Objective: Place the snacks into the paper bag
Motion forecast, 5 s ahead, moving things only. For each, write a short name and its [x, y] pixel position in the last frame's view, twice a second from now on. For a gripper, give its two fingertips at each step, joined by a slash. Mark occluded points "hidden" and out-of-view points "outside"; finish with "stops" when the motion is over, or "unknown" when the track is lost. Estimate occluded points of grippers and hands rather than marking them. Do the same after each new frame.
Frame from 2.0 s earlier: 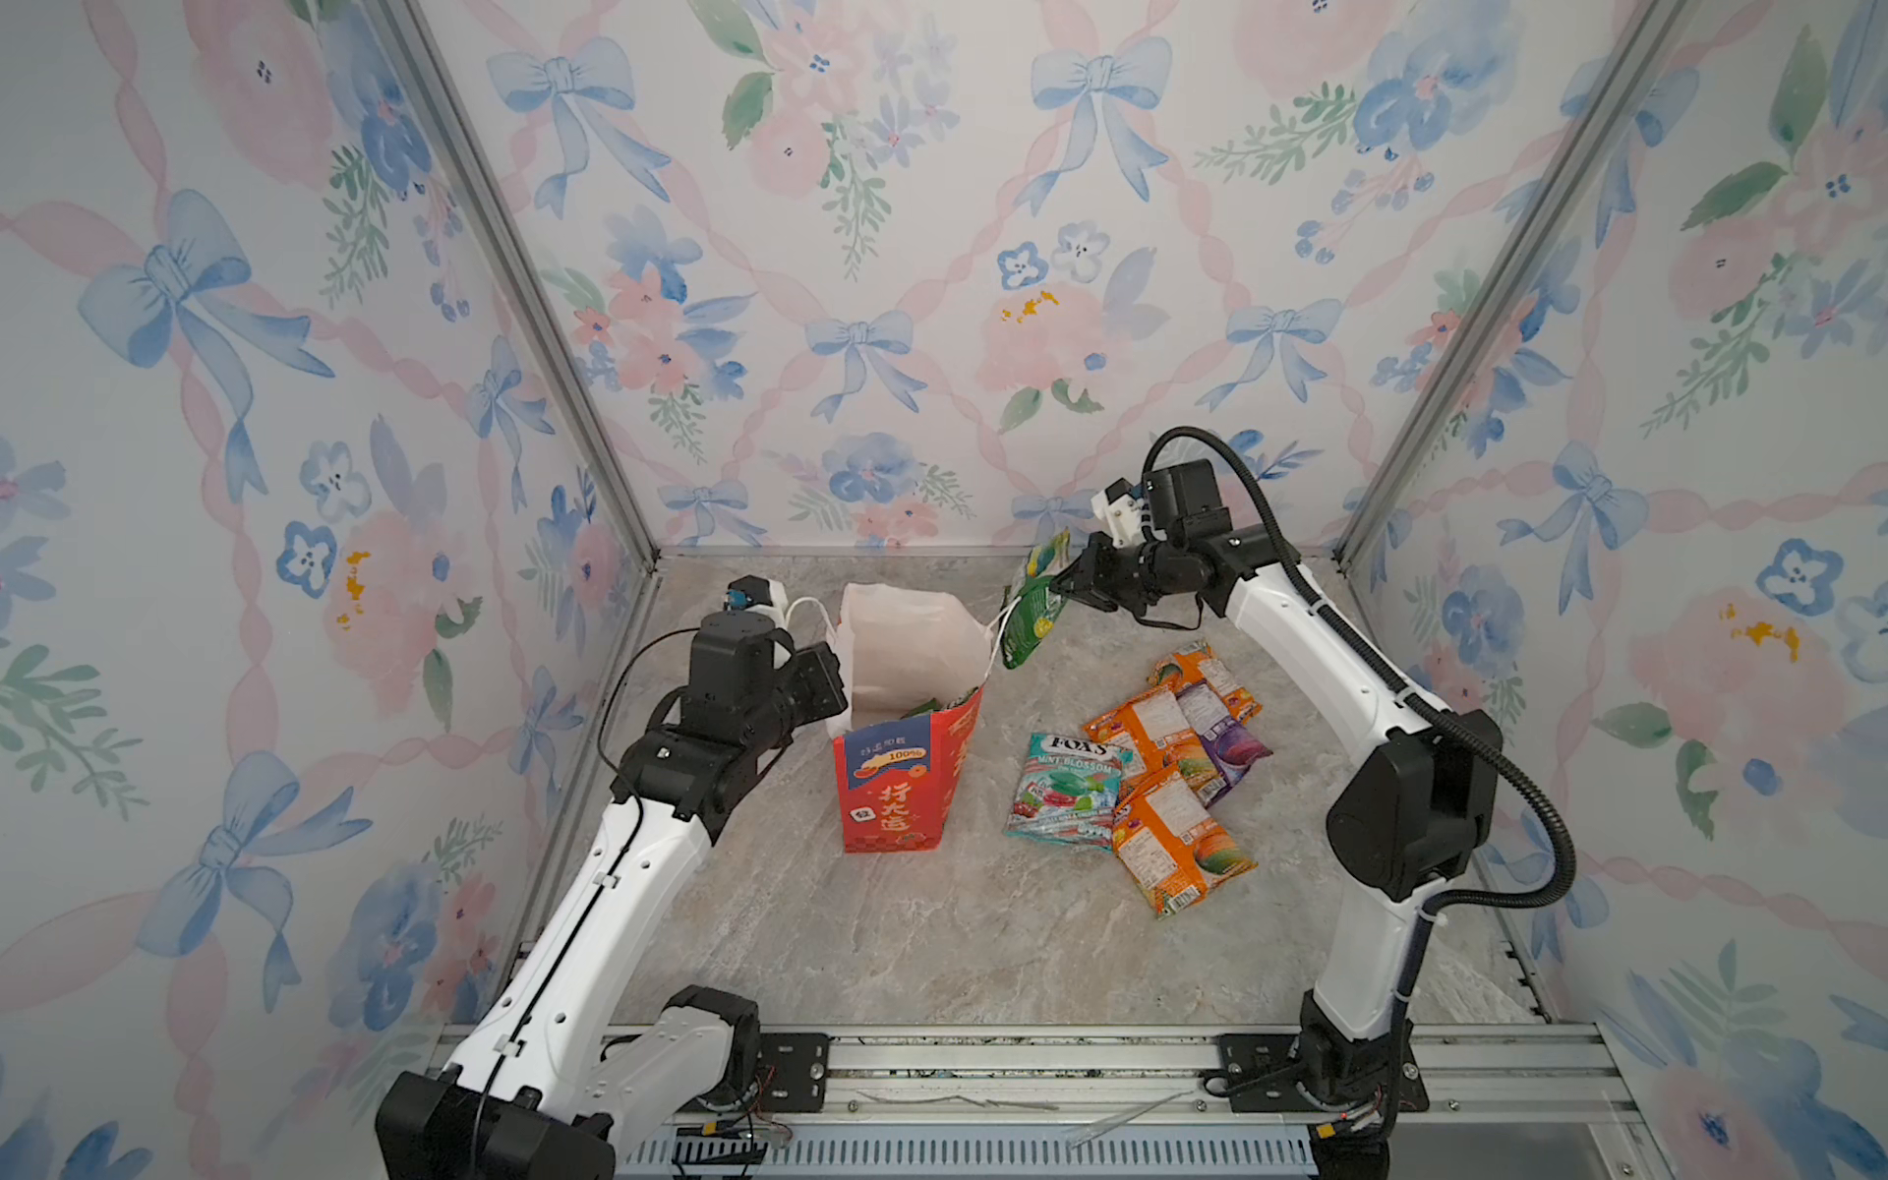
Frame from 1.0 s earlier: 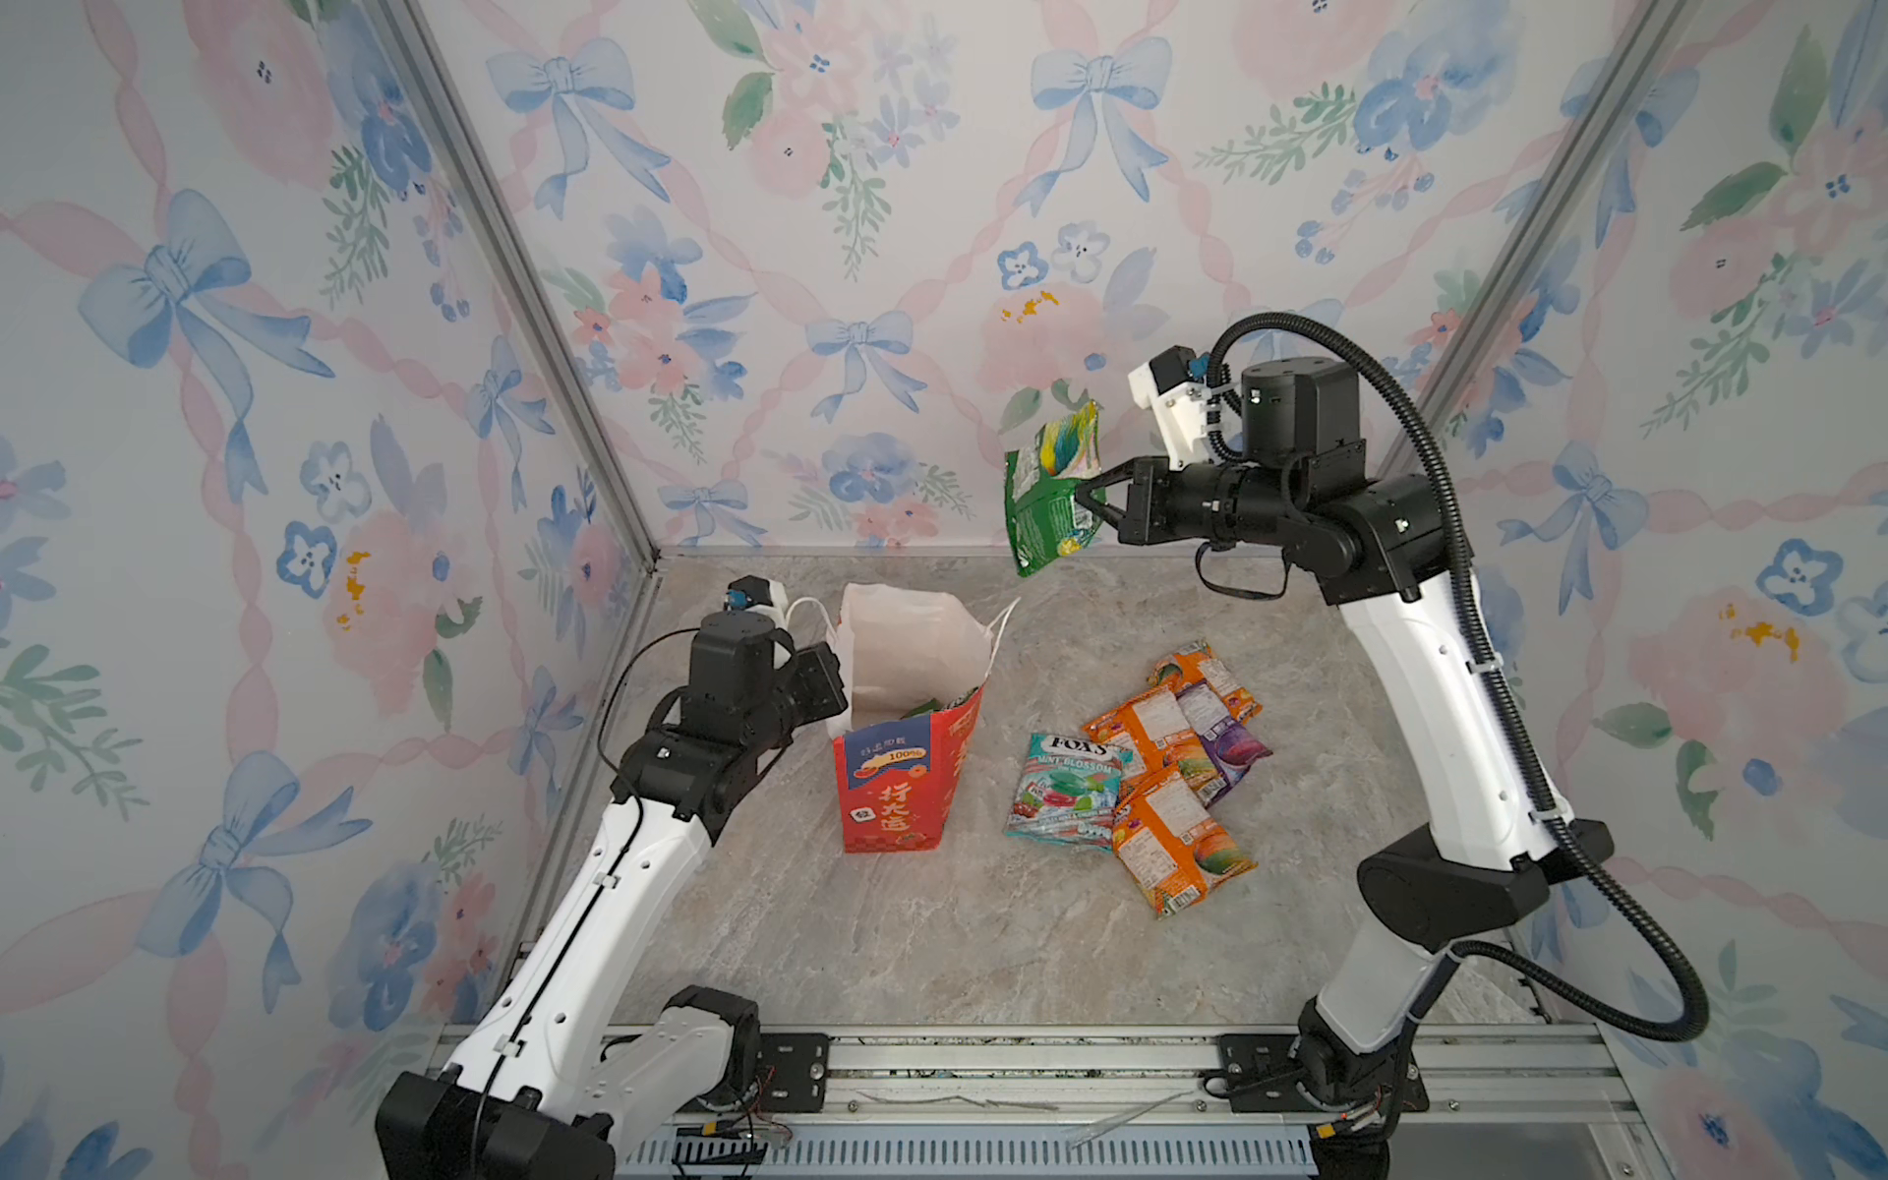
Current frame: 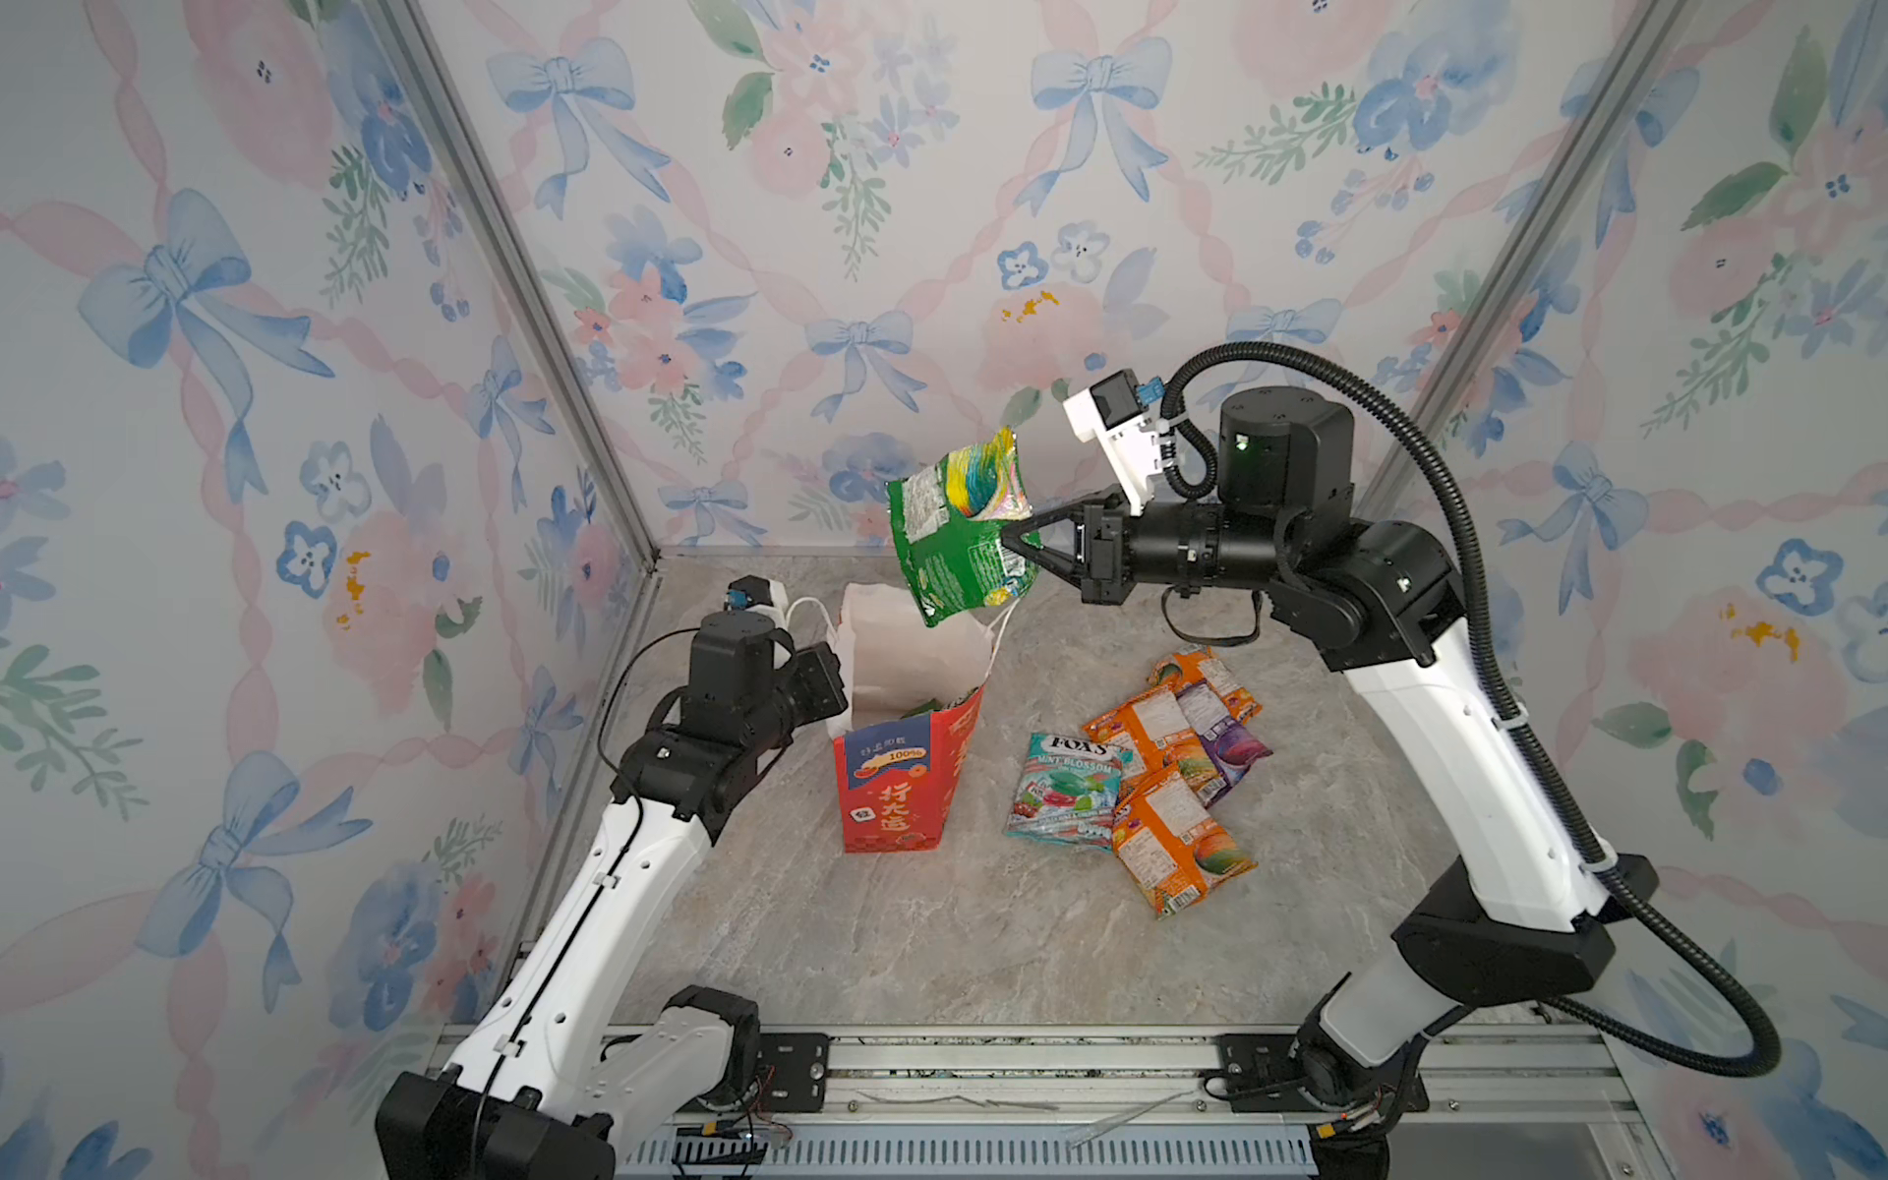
green snack packet: [959, 528] [932, 587] [917, 619] [907, 638] [900, 654] [898, 672] [900, 690] stops
robot's right gripper: [1002, 537]/[1003, 536] [953, 594]/[954, 594] [949, 609]/[950, 609] [921, 649]/[923, 648] [906, 654]/[907, 653] [917, 660]/[918, 660] [916, 691]/[917, 690] [906, 713]/[907, 712] [905, 719]/[926, 704] [902, 691]/[930, 670] [959, 626]/[1000, 594]

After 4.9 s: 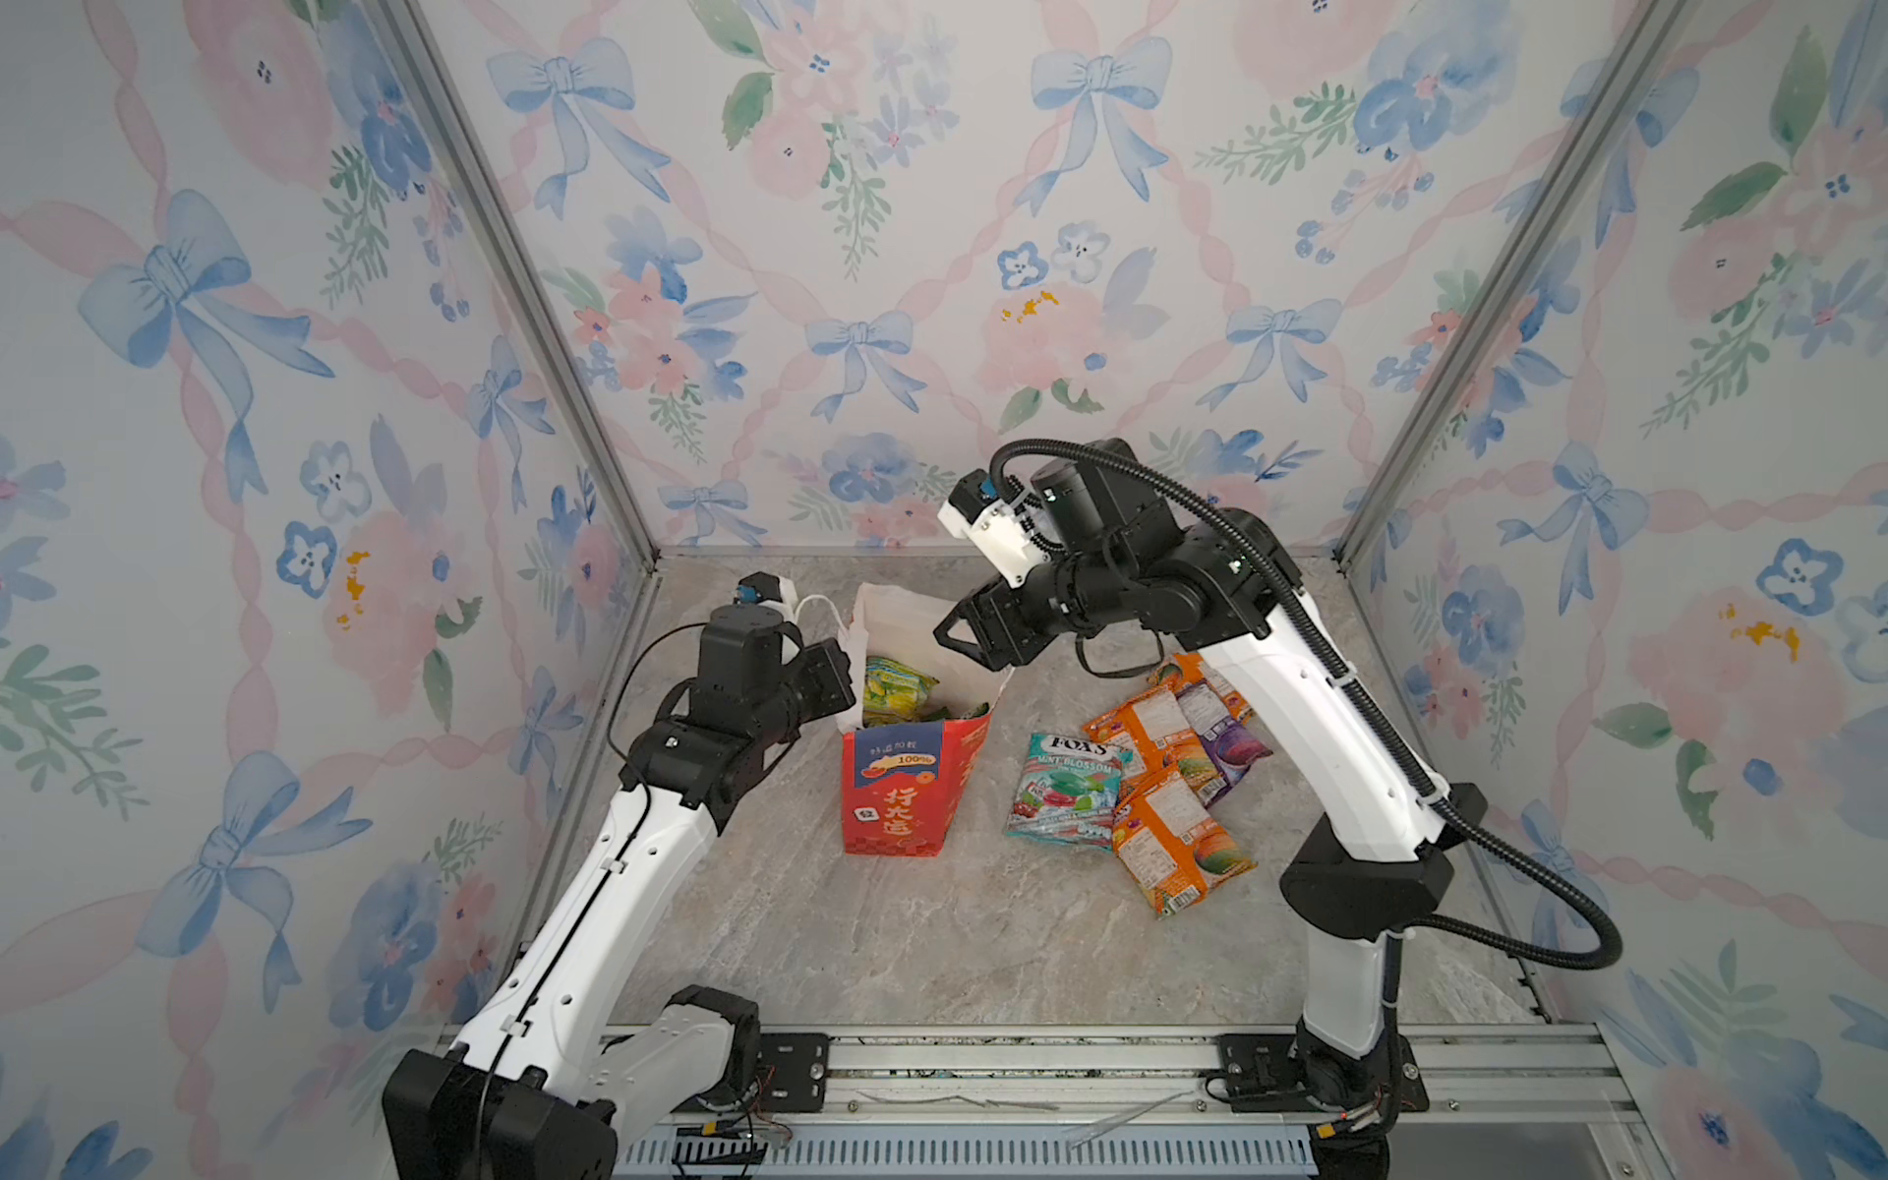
orange and white snack packet: [1174, 841] [1174, 841] [1174, 841] [1174, 841] [1174, 841] [1174, 841] [1172, 841] [1162, 839] [1147, 836] [1145, 823] [1159, 780]
robot's right gripper: [938, 637]/[976, 606] [1051, 636]/[1106, 615] [1155, 717]/[1216, 730] [1199, 765]/[1260, 794] [1181, 789]/[1241, 819] [1186, 818]/[1252, 853] [1170, 818]/[1227, 855] [1141, 823]/[1190, 849] [1142, 823]/[1166, 835] [1152, 803]/[1155, 804] [1155, 763]/[1157, 763]

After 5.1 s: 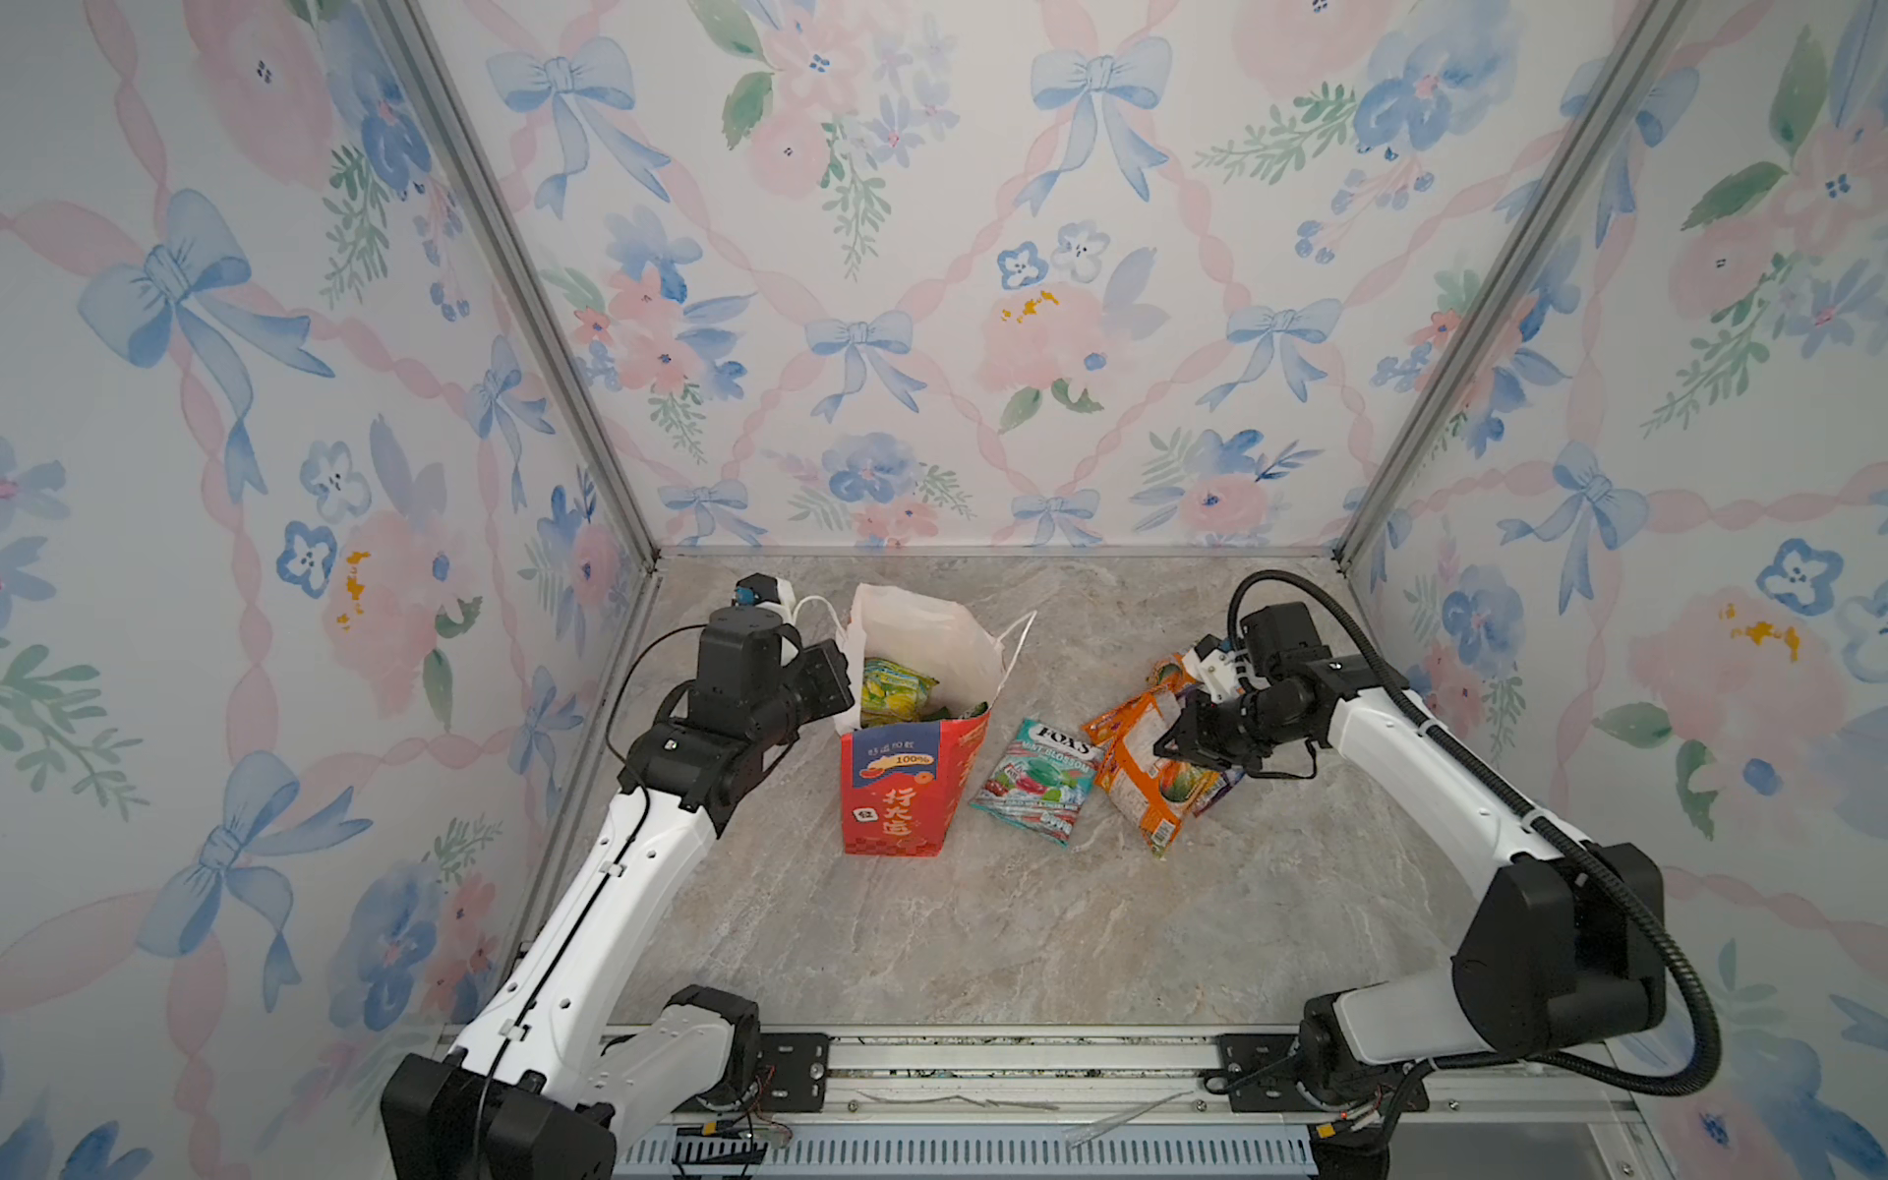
orange and white snack packet: [1162, 770] [1145, 736] [1139, 638] [1136, 524] [1000, 528] [944, 585] [935, 641] [922, 677] [920, 698] stops
robot's right gripper: [1156, 752]/[1159, 753] [1146, 714]/[1148, 715] [1160, 629]/[1161, 631] [1179, 500]/[1179, 502] [1032, 503]/[1033, 505] [940, 567]/[942, 567] [935, 625]/[937, 625] [906, 670]/[908, 669] [889, 689]/[895, 688] [881, 686]/[903, 681] [905, 656]/[933, 646]

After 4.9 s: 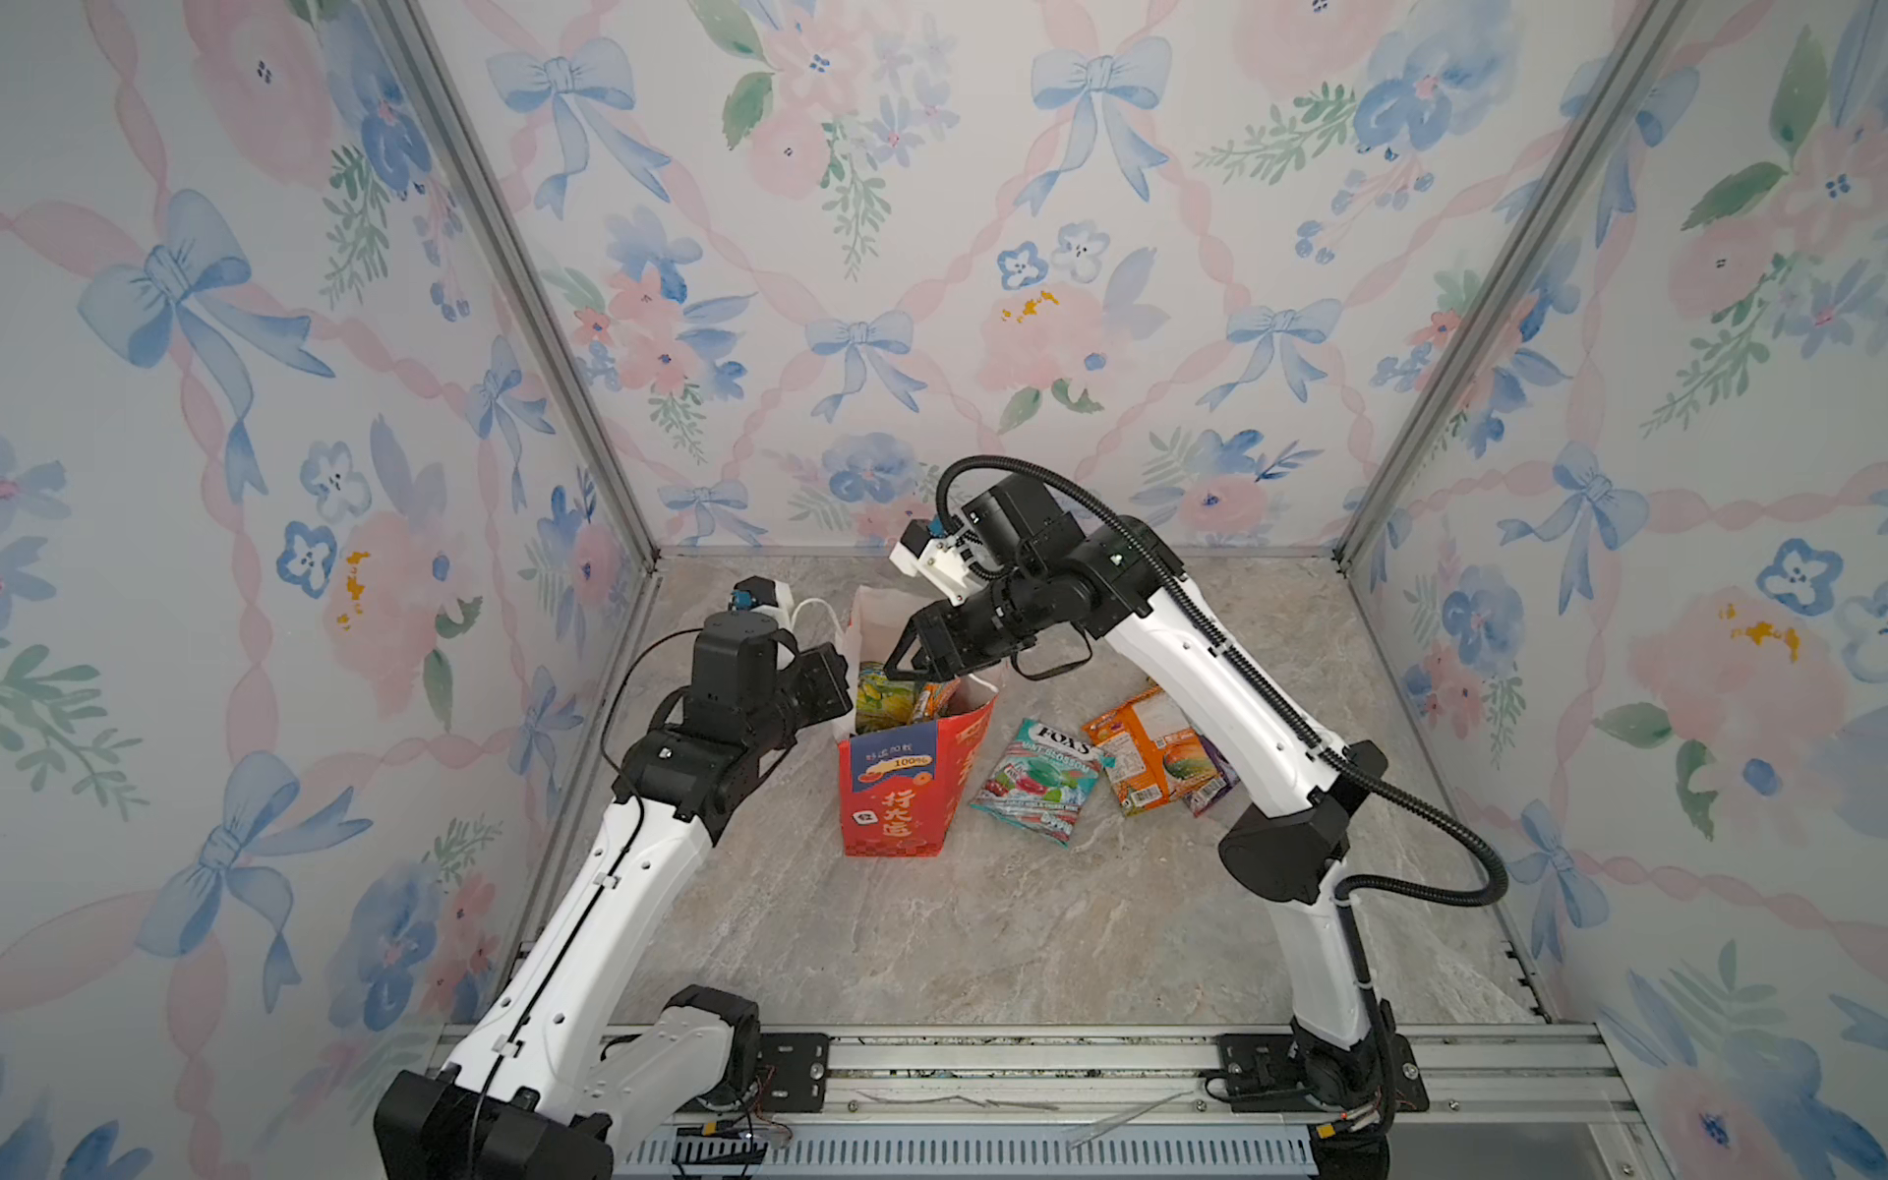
robot's right gripper: [890, 671]/[916, 663] [1036, 623]/[1071, 610] [1076, 709]/[1117, 721] [1013, 720]/[1060, 725] [961, 708]/[1007, 712] [941, 713]/[987, 714] [1011, 700]/[1057, 710] [1049, 771]/[1100, 791] [1043, 773]/[1096, 799] [1029, 761]/[1080, 788] [1034, 765]/[1064, 779]

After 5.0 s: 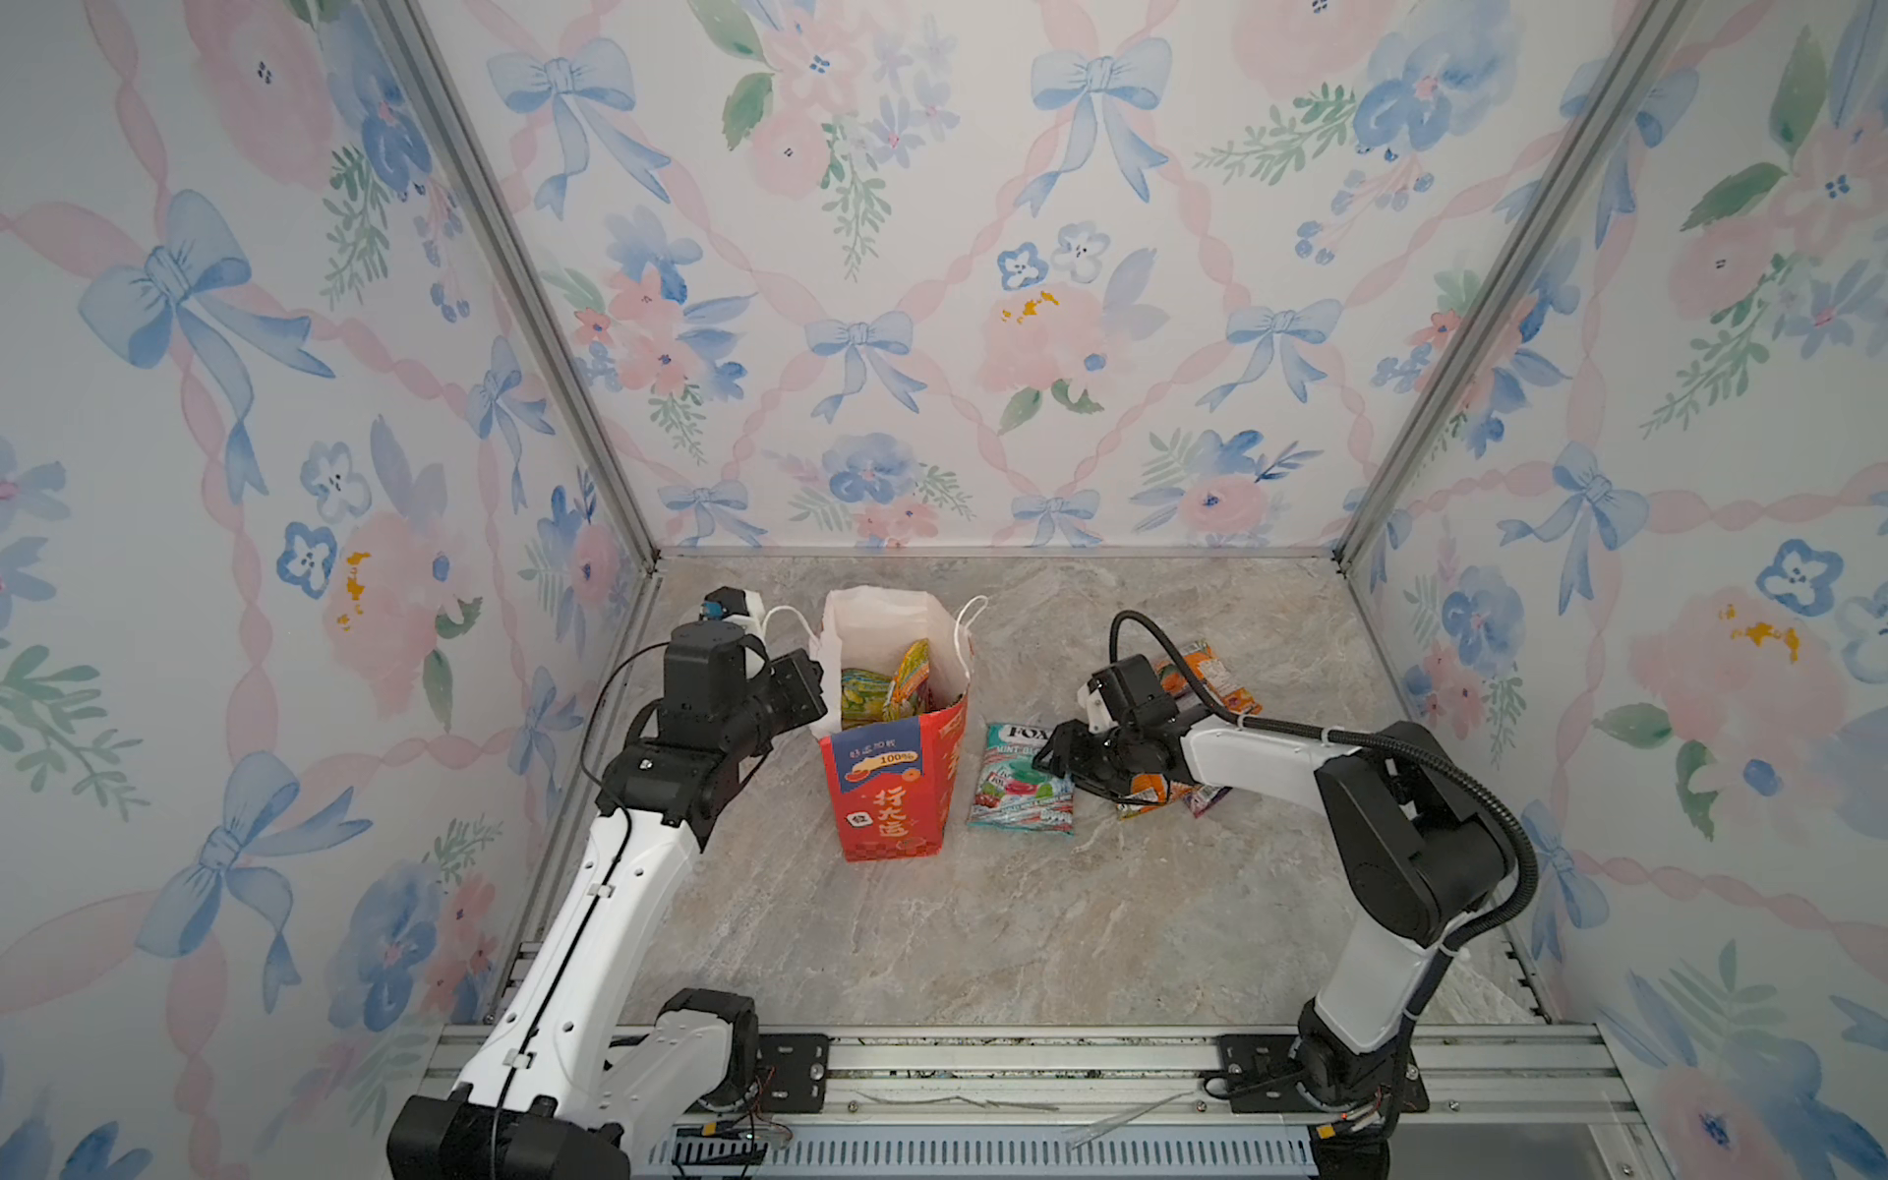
teal Fox's candy packet: [1024, 776] [1021, 767] [1038, 705] [1067, 617] [1053, 546] [986, 530] [930, 559] [884, 588] [879, 623] [872, 654] [871, 670]
robot's right gripper: [1034, 765]/[1064, 779] [1043, 756]/[1045, 757] [1050, 686]/[1053, 687] [1094, 601]/[1097, 601] [1086, 516]/[1089, 515] [999, 503]/[1002, 501] [919, 543]/[921, 541] [905, 574]/[907, 572] [902, 605]/[904, 603] [882, 645]/[884, 643] [883, 650]/[885, 648]

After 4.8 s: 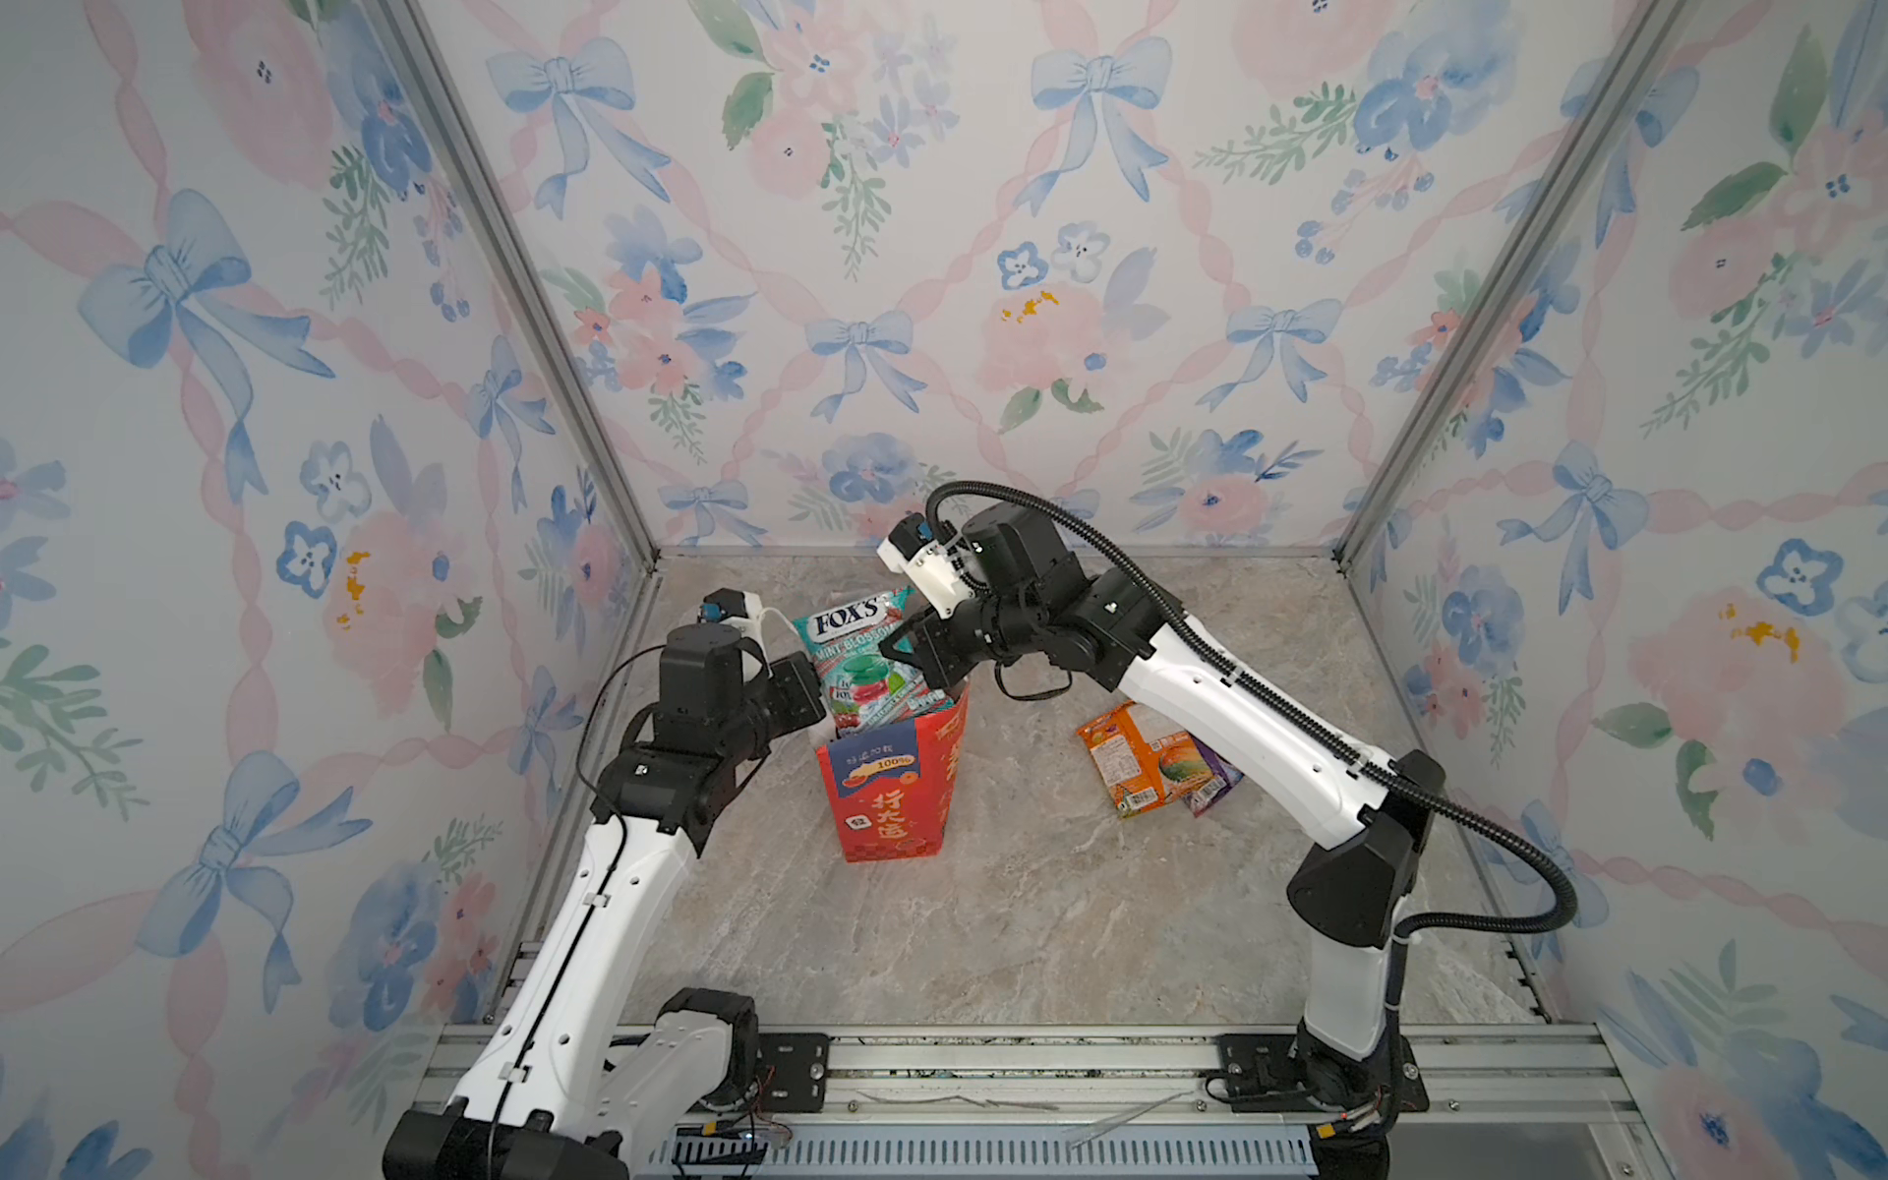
teal Fox's candy packet: [870, 667] [872, 674] [873, 680] [887, 696] stops
orange snack packet: [1148, 752] [1148, 752] [1148, 752] [1148, 752] [1148, 752] [1148, 752] [1148, 752] [1139, 755] [1126, 760] [1112, 764] [1094, 766]
robot's right gripper: [883, 649]/[885, 647] [878, 653]/[890, 645] [878, 666]/[902, 648] [894, 640]/[922, 617] [889, 620]/[918, 594] [992, 627]/[1034, 601] [1134, 631]/[1194, 642] [1154, 702]/[1213, 723] [1133, 733]/[1195, 745] [1090, 756]/[1153, 761] [1073, 767]/[1136, 769]

